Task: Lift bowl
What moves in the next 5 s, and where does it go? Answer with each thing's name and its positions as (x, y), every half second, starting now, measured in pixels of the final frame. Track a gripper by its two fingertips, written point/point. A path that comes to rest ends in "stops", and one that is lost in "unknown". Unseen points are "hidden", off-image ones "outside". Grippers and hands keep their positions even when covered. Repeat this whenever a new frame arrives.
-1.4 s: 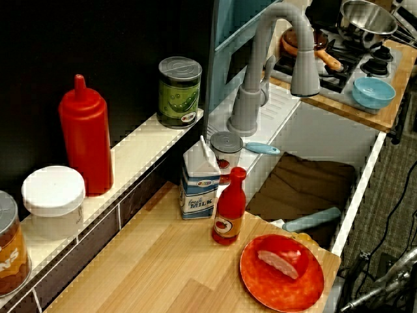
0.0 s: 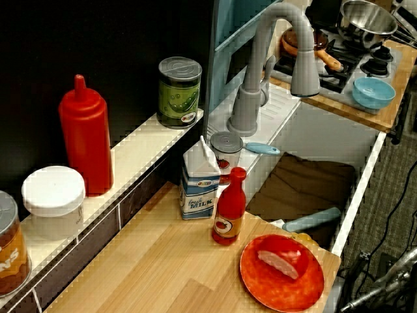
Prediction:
light blue bowl: (373, 93) (373, 93) (373, 93) (373, 93) (373, 93) (373, 93) (373, 93) (377, 94) (382, 91) (388, 80) hidden
black gripper: outside outside outside (385, 78)/(374, 59) (380, 95)/(374, 76) (378, 106)/(374, 87) (377, 113)/(373, 94) (379, 113)/(377, 102) (383, 109)/(382, 103) (390, 97)/(389, 92) outside

